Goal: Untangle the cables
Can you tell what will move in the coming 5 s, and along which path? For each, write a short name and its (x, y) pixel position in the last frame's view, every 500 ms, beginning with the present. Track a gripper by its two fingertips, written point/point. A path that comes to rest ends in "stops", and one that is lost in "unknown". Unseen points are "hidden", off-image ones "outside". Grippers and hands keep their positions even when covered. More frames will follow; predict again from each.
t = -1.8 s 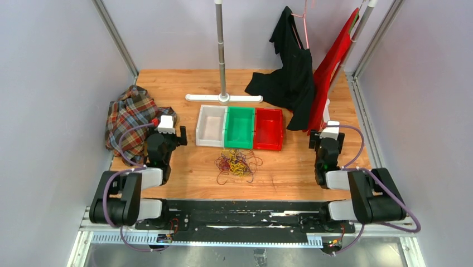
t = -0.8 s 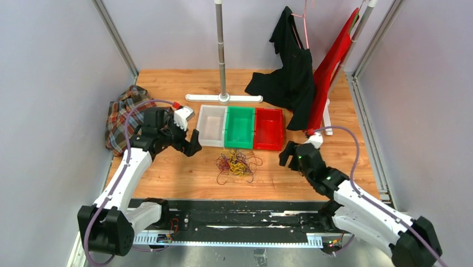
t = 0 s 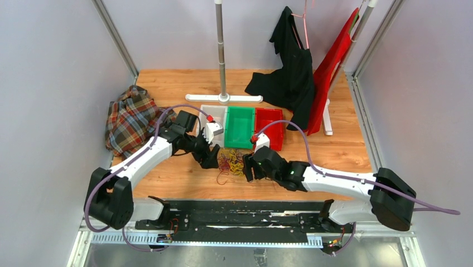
red cable: (228, 162) (228, 162) (220, 160) (220, 160) (219, 156) (219, 154) (213, 145) (209, 145) stops
red cable: (231, 162) (231, 162) (222, 161) (221, 160) (220, 157) (221, 155) (215, 150) (211, 149) stops
red cable: (232, 168) (232, 168) (215, 170) stops
yellow cable: (236, 164) (236, 164) (228, 165) (229, 166) (226, 163) (226, 163) (229, 166) stops
purple cable: (236, 162) (236, 162) (225, 162) (222, 163) (221, 159) (222, 158) (223, 164) (224, 166) stops
robot's left gripper: (211, 155)/(219, 166) (220, 162)/(220, 162) (216, 154)/(216, 154) (215, 151)/(215, 151) (214, 151)/(214, 151) (210, 145)/(210, 145) (195, 123)/(195, 123) (195, 131)/(195, 131) stops
robot's right gripper: (243, 170)/(256, 164) (244, 168)/(257, 161) (237, 165)/(251, 157) (222, 154)/(236, 145) (214, 151)/(225, 144) (228, 163)/(239, 158) (243, 172)/(253, 169) (229, 145)/(243, 138) (201, 146)/(213, 134) (199, 144)/(204, 139) (206, 150)/(209, 147)

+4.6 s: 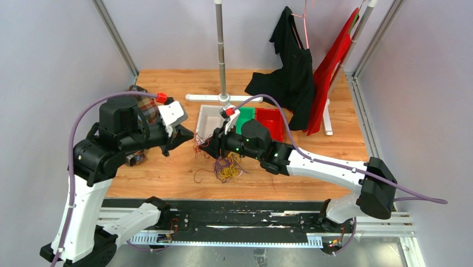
red cable: (202, 145) (206, 146) (205, 142) (197, 142) (193, 148) (201, 149) (196, 152) (192, 166) (189, 164) (191, 169) (191, 168)
red cable: (204, 148) (208, 149) (213, 149) (201, 148) (195, 157) (204, 157) (199, 160) (195, 172) (192, 172) (194, 184) (194, 182)
robot's left gripper: (195, 135)/(195, 135) (194, 133)/(194, 133) (188, 125)/(188, 125) (186, 123)/(186, 123) (186, 124)/(186, 124) (187, 126)/(187, 126) (186, 131)/(186, 131) (182, 146)/(182, 146) (180, 141)/(180, 141) (182, 137)/(182, 137) (181, 136)/(181, 136)
robot's right gripper: (200, 146)/(205, 142) (208, 151)/(210, 149) (228, 170)/(231, 168) (229, 164)/(240, 156) (210, 158)/(220, 148) (204, 163)/(208, 159) (217, 158)/(218, 157) (218, 151)/(219, 150) (202, 168)/(212, 160) (188, 180)/(196, 172) (188, 175)/(189, 175)

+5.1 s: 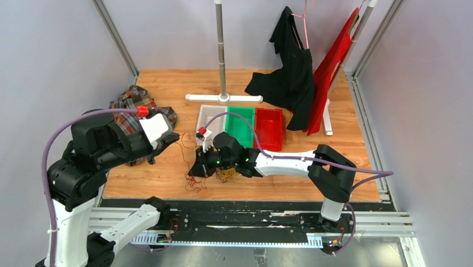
red cable: (191, 168) (197, 159) (205, 153) (205, 155) (204, 159) (198, 151) (190, 139) stops
red cable: (194, 181) (201, 164) (206, 147) (202, 147) (199, 147) (197, 145) (192, 143) (194, 148) (193, 148) (193, 146) (200, 135)
robot's left gripper: (181, 136)/(181, 136) (177, 144)/(177, 144) (176, 154)/(186, 175) (187, 144)/(194, 156) (192, 140)/(199, 153) (193, 146)/(193, 146) (189, 143)/(189, 143) (189, 148)/(189, 148) (189, 150)/(189, 150) (190, 152)/(190, 152) (185, 147)/(185, 147)
robot's right gripper: (189, 174)/(189, 174) (206, 141)/(206, 141) (206, 137)/(206, 137) (199, 138)/(200, 137) (197, 137)/(197, 137) (202, 139)/(204, 138) (197, 153)/(206, 140) (191, 155)/(200, 142) (193, 150)/(201, 137) (193, 144)/(194, 143) (215, 131)/(215, 130)

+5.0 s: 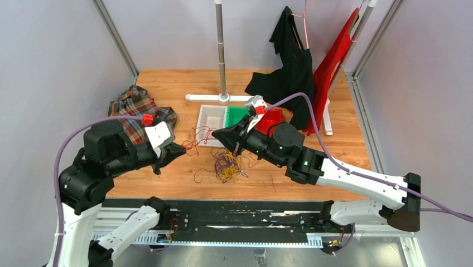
red cable: (192, 142) (181, 123) (179, 121) (186, 136) (190, 140) (193, 144) (193, 150) (194, 157) (188, 152) (175, 146) (168, 147)
red cable: (201, 136) (195, 124) (195, 122) (194, 132) (197, 134) (199, 136) (197, 145) (198, 154) (196, 148) (206, 137) (216, 134)
robot's left gripper: (187, 150)/(187, 150) (167, 130)/(167, 130) (172, 133)/(172, 133) (182, 145)/(182, 145) (181, 148)/(182, 148) (175, 139)/(187, 159) (190, 137)/(197, 151) (189, 143)/(193, 150) (186, 145)/(186, 145) (168, 132)/(168, 132) (160, 128)/(160, 128)
robot's right gripper: (213, 132)/(213, 131) (227, 129)/(227, 129) (211, 135)/(223, 124) (190, 137)/(197, 128) (198, 129)/(199, 129) (205, 130)/(206, 130) (200, 137)/(201, 137) (198, 140)/(198, 139) (200, 138)/(200, 138) (220, 131)/(220, 130) (241, 124)/(242, 124)

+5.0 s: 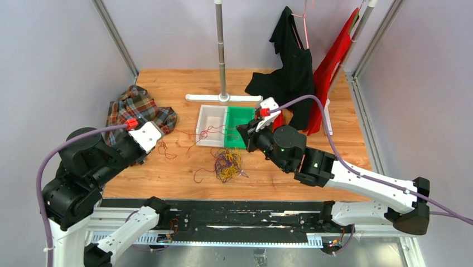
red cable: (169, 148) (166, 140) (185, 137) (194, 133) (203, 129) (211, 125) stops
red cable: (211, 134) (264, 129) (267, 120) (270, 116) (273, 112) (276, 108) (267, 100) (208, 102) (208, 110) (212, 119) (213, 125)
robot's left gripper: (160, 128)/(160, 128) (152, 125)/(152, 125) (178, 122)/(178, 122) (207, 110)/(207, 110) (214, 114)/(214, 114) (204, 114)/(207, 117) (193, 102)/(206, 114) (150, 110)/(171, 118) (147, 118)/(168, 124) (146, 119)/(168, 125) (148, 121)/(169, 128)
robot's right gripper: (237, 126)/(238, 125) (277, 119)/(278, 119) (277, 113)/(277, 113) (295, 105)/(295, 105) (295, 104)/(296, 104) (285, 100)/(286, 100) (270, 93)/(271, 93) (212, 88)/(213, 88) (204, 93)/(205, 92) (212, 102)/(213, 102) (214, 118)/(215, 118)

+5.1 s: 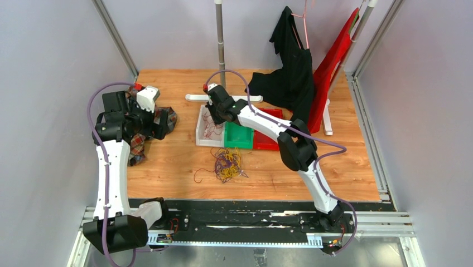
red cable: (213, 169) (213, 169) (213, 169) (213, 169) (213, 169) (206, 174) (211, 166) (203, 145) (184, 119) (158, 103) (137, 94)
robot's left gripper: (149, 121)/(169, 129) (161, 133)/(177, 145) (179, 145)/(190, 161) (202, 163)/(204, 180) (205, 170)/(205, 170) (198, 154)/(198, 154) (193, 130)/(193, 130) (185, 113)/(185, 113) (148, 68)/(148, 68) (71, 16)/(71, 16) outside
robot's right gripper: (215, 120)/(215, 119) (209, 114)/(220, 108) (213, 120)/(223, 115) (240, 142)/(252, 137) (244, 137)/(254, 133) (233, 134)/(245, 128) (204, 141)/(216, 129) (192, 145)/(202, 136) (202, 162)/(209, 158) (206, 166)/(213, 162) (201, 161)/(211, 155)

